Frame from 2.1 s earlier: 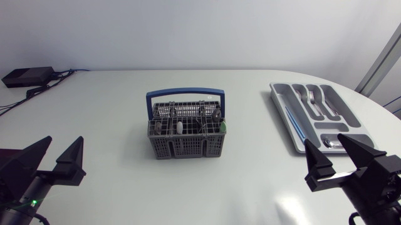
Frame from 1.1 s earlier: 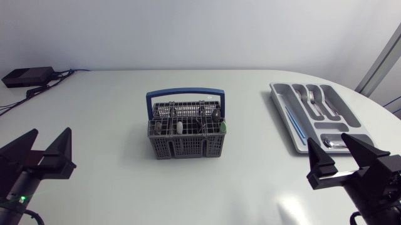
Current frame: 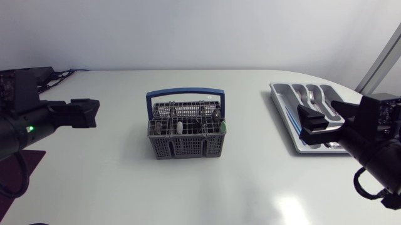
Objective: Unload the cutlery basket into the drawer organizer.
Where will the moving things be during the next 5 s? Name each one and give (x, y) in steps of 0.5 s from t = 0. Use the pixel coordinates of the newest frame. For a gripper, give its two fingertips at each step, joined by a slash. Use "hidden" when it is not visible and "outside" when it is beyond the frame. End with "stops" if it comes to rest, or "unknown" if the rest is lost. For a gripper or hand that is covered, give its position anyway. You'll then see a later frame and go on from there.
robot's left gripper: (68, 108)/(103, 108) (82, 98)/(118, 99) (109, 101)/(143, 107) (124, 104)/(157, 108) (133, 114)/(166, 112) (137, 123)/(170, 119) (139, 127)/(172, 120) (142, 130)/(171, 124) (142, 133)/(165, 128) (144, 132)/(160, 129) (150, 133)/(158, 132)
robot's right gripper: (295, 107)/(331, 104) (279, 108)/(311, 107) (259, 115)/(290, 111) (247, 111)/(278, 108) (246, 114)/(276, 112) (245, 116)/(275, 114) (244, 122)/(273, 120) (244, 129)/(273, 126) (243, 130)/(273, 128) stops

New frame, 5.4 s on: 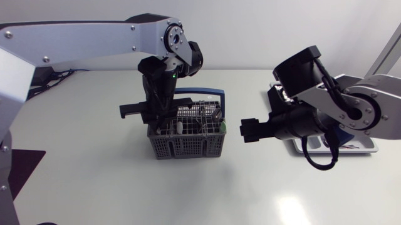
white plastic spoon: (180, 133) (180, 133) (184, 131) (187, 129) stops
robot's left gripper: (152, 133)/(157, 132) (151, 133)/(153, 133) (152, 131)/(153, 131) (153, 128)/(155, 128) (152, 129)/(160, 128) (148, 126)/(170, 122) (142, 123)/(166, 118) (130, 126)/(153, 121) (130, 130)/(151, 127) (128, 134)/(150, 132) (126, 139)/(149, 137)
robot's right gripper: (243, 135)/(273, 132) (242, 136)/(271, 133) (242, 137)/(271, 134) (241, 139)/(270, 136) (239, 139)/(268, 135) (232, 142)/(262, 137) (214, 136)/(244, 129) (183, 124)/(212, 117) (168, 128)/(190, 117) (161, 128)/(180, 120) (162, 126)/(172, 122)

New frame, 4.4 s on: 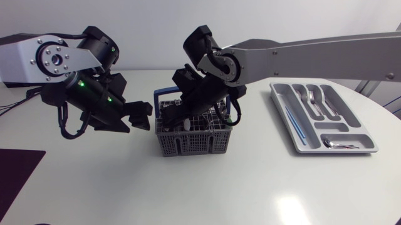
small metal spoon: (167, 131) (167, 131) (166, 131) (166, 131) (166, 129) (168, 115) (200, 98) (253, 102) (305, 119) (340, 130) (346, 140)
robot's left gripper: (128, 135)/(150, 133) (126, 137)/(149, 136) (126, 138)/(149, 137) (125, 140)/(150, 139) (127, 139)/(153, 139) (127, 137)/(154, 137) (131, 137)/(158, 138) (143, 135)/(173, 137) (160, 130)/(192, 131) (172, 128)/(206, 129) (180, 129)/(214, 131)
robot's right gripper: (162, 128)/(182, 119) (163, 127)/(174, 121) (163, 129)/(168, 126) (163, 129)/(163, 128) (160, 125)/(160, 125) (161, 107)/(162, 107) (190, 71)/(190, 71) (252, 91)/(252, 91) (305, 113)/(305, 113) (340, 125)/(340, 125) (348, 133)/(349, 133)

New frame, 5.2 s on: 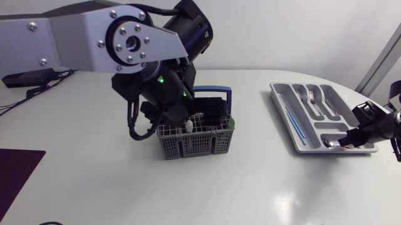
white plastic spoon: (189, 131) (189, 131) (189, 131) (189, 131) (189, 131) (189, 131) (189, 131) (189, 131) (189, 130) (189, 130) (192, 119)
robot's left gripper: (180, 129)/(214, 132) (174, 126)/(208, 127) (162, 131)/(195, 127) (154, 132)/(188, 124) (152, 130)/(185, 127) (152, 126)/(181, 129) (148, 128)/(176, 134) (144, 127)/(172, 133) (138, 129)/(166, 134) (129, 129)/(157, 135) (124, 129)/(152, 135)
robot's right gripper: (344, 142)/(348, 141) (319, 133)/(336, 125) (270, 135)/(287, 124) (234, 134)/(250, 123) (205, 129)/(222, 122) (196, 127)/(211, 121) (185, 129)/(196, 125) (184, 131)/(189, 129) (186, 130)/(187, 130) (186, 122)/(186, 122) (187, 110)/(188, 110)

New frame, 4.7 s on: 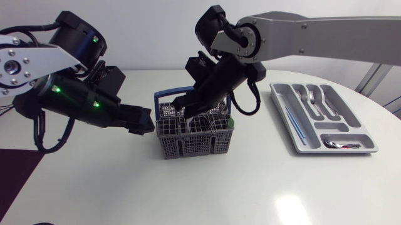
white plastic spoon: (189, 127) (194, 114) (265, 108) (323, 121) (360, 130) (364, 136) (359, 140) (353, 143) (350, 145) stops
robot's left gripper: (127, 129)/(154, 135) (124, 130)/(152, 137) (139, 134)/(169, 138) (163, 129)/(197, 129) (184, 126)/(218, 122) (196, 123)/(230, 116) (187, 120)/(223, 116) (190, 118)/(226, 118) (189, 117)/(225, 120) (190, 116)/(226, 122) (197, 124)/(232, 128)
robot's right gripper: (185, 118)/(186, 118) (194, 105)/(195, 104) (270, 97)/(271, 97) (329, 113)/(329, 113) (360, 124)/(361, 123) (360, 131)/(361, 130) (347, 135)/(368, 130) (344, 140)/(373, 132) (340, 137)/(369, 127) (326, 130)/(354, 121) (309, 127)/(337, 118)

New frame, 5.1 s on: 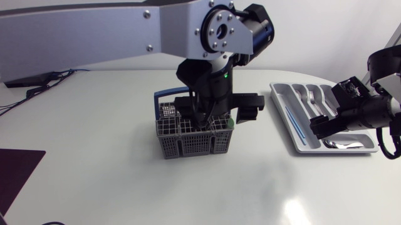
grey cutlery basket with blue handle: (194, 126) (194, 126) (194, 126) (194, 126) (194, 126) (194, 126) (194, 126) (192, 125) (190, 125) (188, 124) (184, 124)
green plastic spoon: (229, 128) (229, 128) (229, 128) (229, 128) (229, 128) (229, 128) (228, 128) (226, 128) (224, 128) (222, 126) (219, 124)
robot's left gripper: (201, 125)/(237, 127) (213, 126)/(245, 121) (216, 128)/(245, 123) (216, 128)/(243, 123) (220, 124)/(239, 121) (223, 127)/(234, 125) (224, 125)/(230, 125) (225, 125)/(227, 124) (226, 125)/(226, 125) (224, 122)/(225, 122) (220, 115)/(221, 115)
robot's right gripper: (308, 129)/(336, 120) (307, 135)/(334, 125) (306, 138)/(333, 129) (307, 138)/(334, 130) (307, 140)/(334, 132) stops

